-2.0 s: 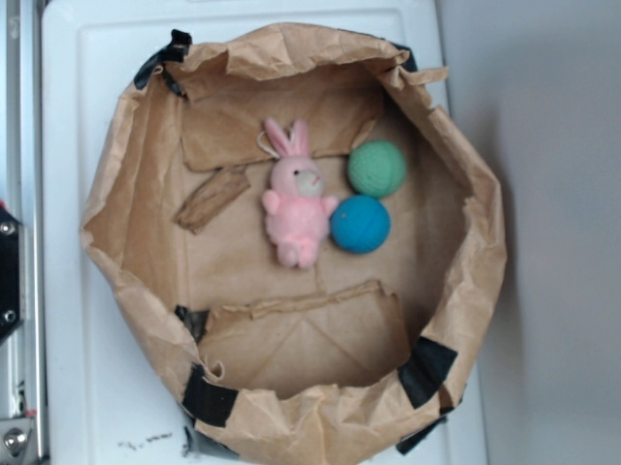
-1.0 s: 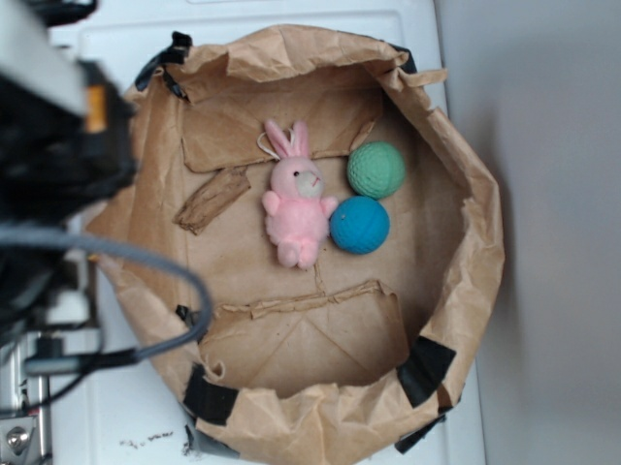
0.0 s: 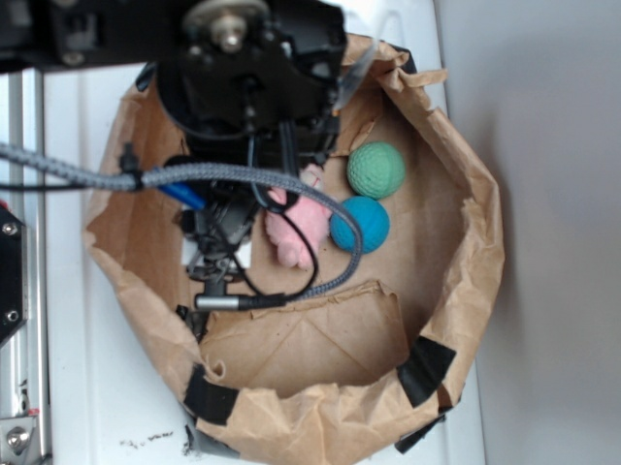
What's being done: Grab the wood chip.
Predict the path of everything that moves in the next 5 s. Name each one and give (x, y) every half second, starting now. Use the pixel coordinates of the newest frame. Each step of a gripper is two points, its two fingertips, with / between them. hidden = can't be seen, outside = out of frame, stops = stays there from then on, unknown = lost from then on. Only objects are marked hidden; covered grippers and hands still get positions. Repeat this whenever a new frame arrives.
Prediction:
blue ball: (360, 225) (360, 225) (360, 225) (358, 229) (355, 232) (344, 226) (354, 228) stops
black robot gripper: (223, 242)/(233, 161) (228, 243)/(239, 163) (249, 230)/(264, 155) (301, 194)/(307, 124) (353, 158)/(350, 94) (370, 147)/(362, 79) (353, 160)/(350, 87) (333, 183)/(337, 109) (291, 240)/(302, 163) (258, 273)/(273, 198) (247, 274)/(262, 200)

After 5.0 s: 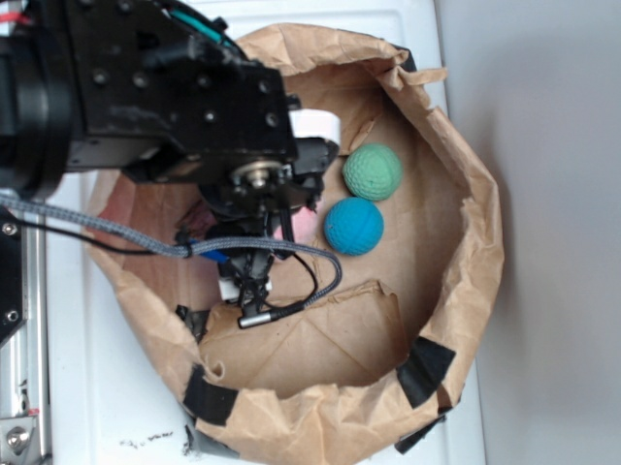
pink plush bunny: (290, 196) (292, 195) (299, 191) (310, 178) (326, 158) (336, 148) (324, 155) stops
blue ball: (354, 228) (354, 228) (353, 228) (356, 228) (356, 224) (357, 223) (337, 230) stops
green ball: (373, 172) (373, 172) (373, 172) (379, 175) (388, 176) stops
black robot gripper: (247, 274)/(262, 200) (258, 267)/(269, 200) (265, 257)/(278, 193) (274, 237)/(288, 178) (278, 212)/(293, 153) (277, 193)/(290, 133) (261, 165)/(266, 105) (221, 172)/(221, 103) (221, 216)/(220, 146) (224, 234)/(223, 160) (221, 239)/(223, 167)

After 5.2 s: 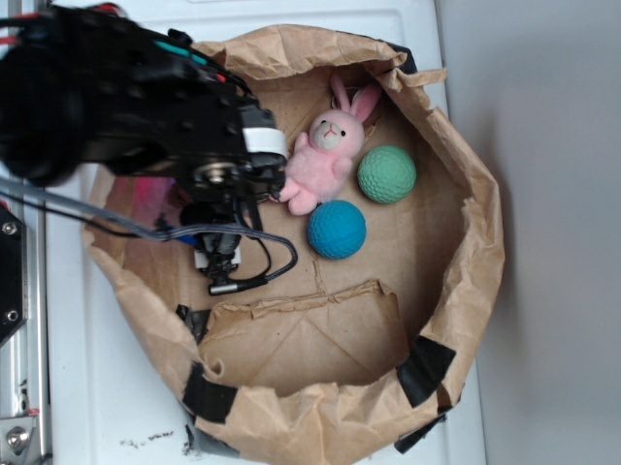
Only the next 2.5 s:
brown wood chip: (219, 198) (218, 199) (211, 205) (205, 196) (201, 176) (198, 161)
black robot gripper: (219, 240)/(223, 170) (234, 231)/(234, 178) (227, 228)/(226, 187) (226, 216)/(224, 180) (228, 198)/(226, 162) (230, 183)/(227, 148)

